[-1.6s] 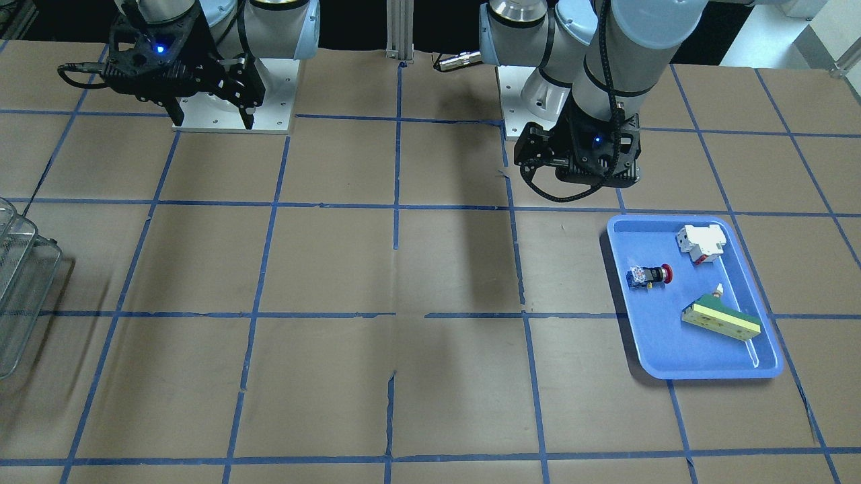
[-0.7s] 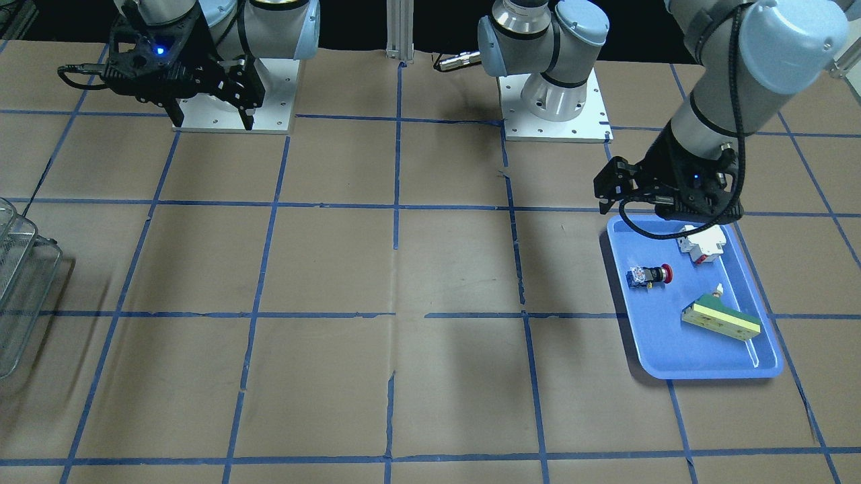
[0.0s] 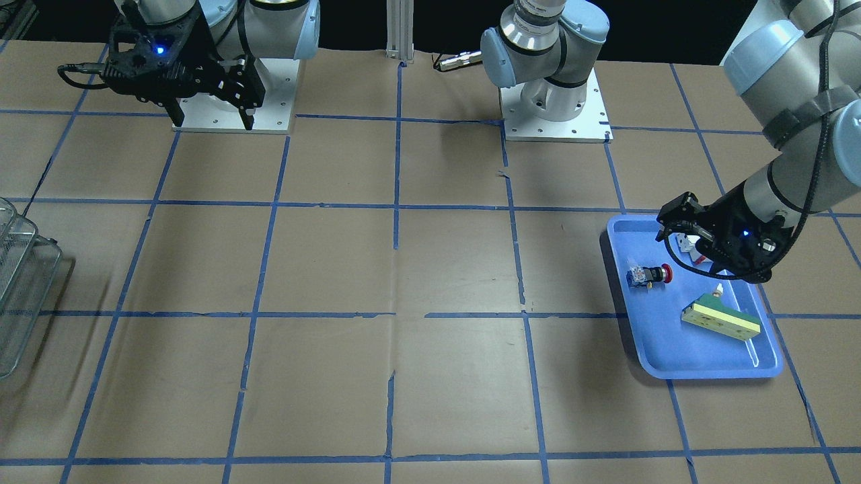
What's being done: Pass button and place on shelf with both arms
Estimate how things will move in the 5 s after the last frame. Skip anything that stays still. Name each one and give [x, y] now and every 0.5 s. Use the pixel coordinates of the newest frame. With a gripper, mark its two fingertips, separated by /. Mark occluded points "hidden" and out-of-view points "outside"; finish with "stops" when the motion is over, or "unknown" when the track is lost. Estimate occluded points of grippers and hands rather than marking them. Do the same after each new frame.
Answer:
red-capped push button: [650, 276] [650, 276] [650, 276] [650, 276] [650, 276] [650, 276] [653, 279] [638, 280] [550, 268] [462, 256] [388, 223]
robot's left gripper: [708, 267]/[659, 238] [703, 293]/[676, 248] [673, 298]/[655, 256] [666, 300]/[650, 259] [676, 296]/[657, 256] [669, 290]/[650, 251] [663, 287]/[651, 262] [665, 295]/[657, 277] [623, 307]/[617, 286] [500, 297]/[496, 273] [386, 239]/[387, 214]
robot's right gripper: [244, 120]/[179, 115] [244, 120]/[180, 115] [244, 121]/[179, 116] [244, 121]/[180, 116] [244, 122]/[180, 117] [244, 122]/[180, 118] [239, 123]/[174, 119] [239, 123]/[173, 118] [246, 126]/[181, 122] [217, 143]/[152, 137] [225, 151]/[157, 158]

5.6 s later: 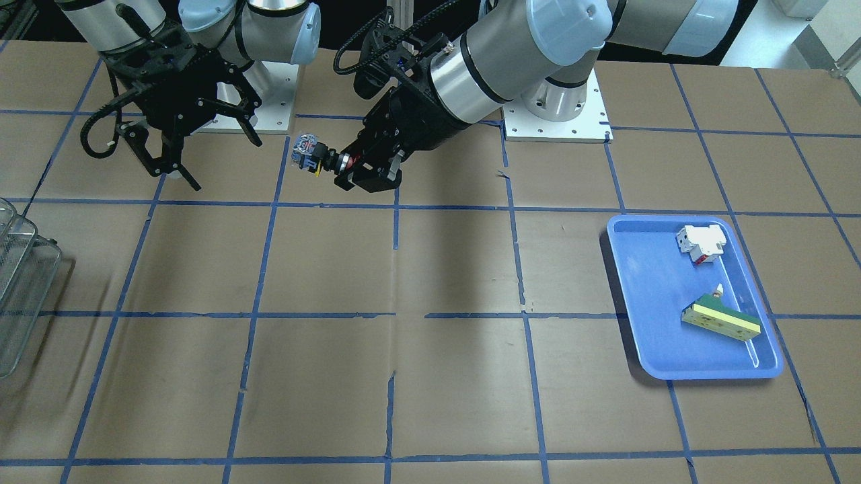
red-capped push button: [320, 157] [321, 151] [321, 144] [321, 140] [321, 139] [321, 136] [320, 129] [319, 122] stops
robot's left gripper: [339, 182]/[344, 159] [339, 173]/[344, 150] [340, 169]/[345, 147] [340, 169]/[345, 146] [339, 167]/[344, 144] [339, 165]/[344, 142] [339, 154]/[344, 132] [339, 150]/[344, 128] [338, 148]/[344, 127] [339, 146]/[344, 125] [359, 158]/[366, 115]
robot's right gripper: [252, 141]/[194, 180] [258, 134]/[216, 182] [287, 126]/[256, 178] [305, 112]/[277, 167] [313, 91]/[287, 147] [313, 88]/[291, 140] [310, 93]/[289, 143] [314, 91]/[293, 140] [317, 99]/[301, 138] [316, 111]/[307, 133] [314, 111]/[305, 133]

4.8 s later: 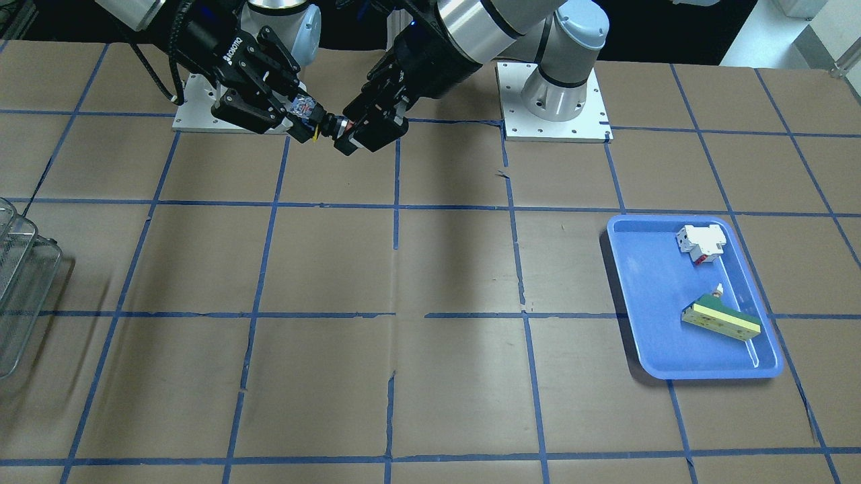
red-capped push button: [319, 118] [297, 133] [184, 188] [68, 223] [5, 242] hidden hidden hidden hidden hidden hidden
robot's left gripper: [341, 147]/[347, 121] [393, 162]/[389, 114] [503, 182]/[466, 138] [583, 195]/[527, 166] [590, 194]/[532, 168] stops
robot's right gripper: [315, 112]/[306, 134] [301, 118]/[291, 140] [183, 173]/[162, 195] [49, 208]/[20, 228] outside outside outside outside outside outside outside

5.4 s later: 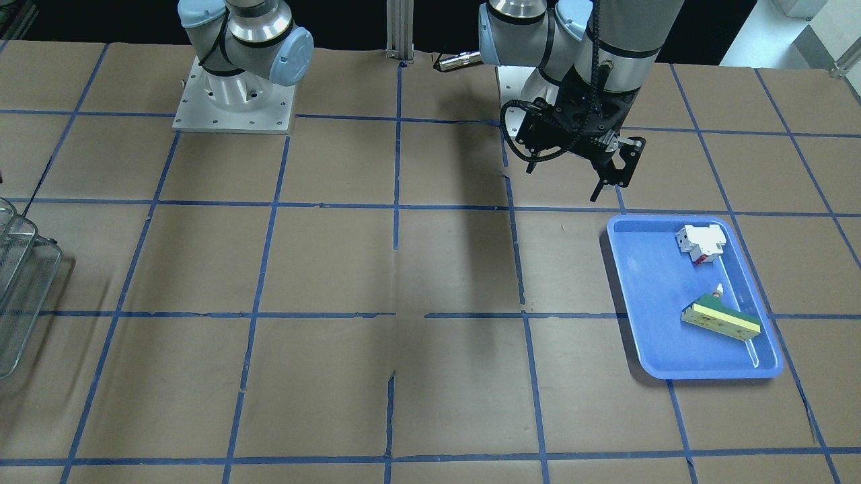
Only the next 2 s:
robot's right gripper: outside [132, 161]/[57, 164] [223, 153]/[153, 151] [238, 143]/[171, 138] [240, 140]/[175, 133]

